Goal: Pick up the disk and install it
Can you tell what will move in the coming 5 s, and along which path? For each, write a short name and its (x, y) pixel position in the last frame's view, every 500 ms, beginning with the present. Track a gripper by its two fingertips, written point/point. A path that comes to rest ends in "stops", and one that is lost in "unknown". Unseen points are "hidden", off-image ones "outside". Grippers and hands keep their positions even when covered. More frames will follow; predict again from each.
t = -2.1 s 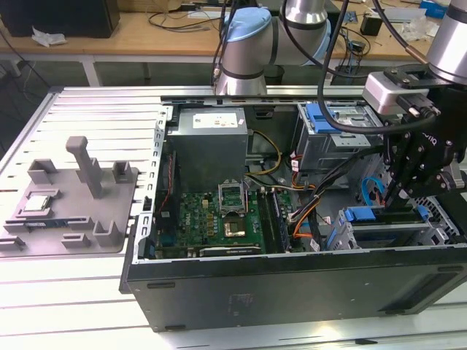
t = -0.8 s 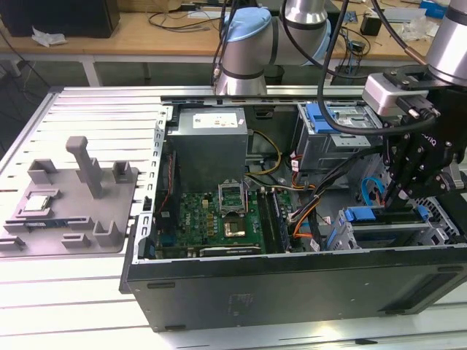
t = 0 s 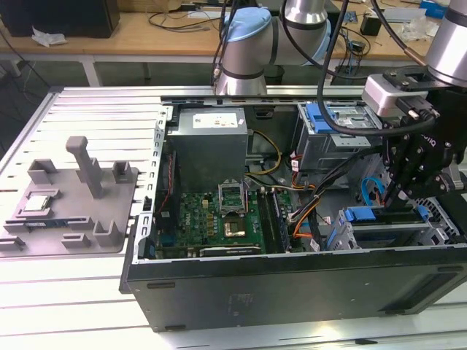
gripper: (390, 202)/(393, 205) (390, 202)/(392, 206) (390, 203)/(392, 206) (390, 203)/(392, 206) (390, 203)/(392, 206) (390, 203)/(392, 206) (387, 199)/(395, 211) (386, 197)/(395, 211) (384, 191)/(394, 204) (380, 184)/(390, 197) (374, 180)/(378, 185)

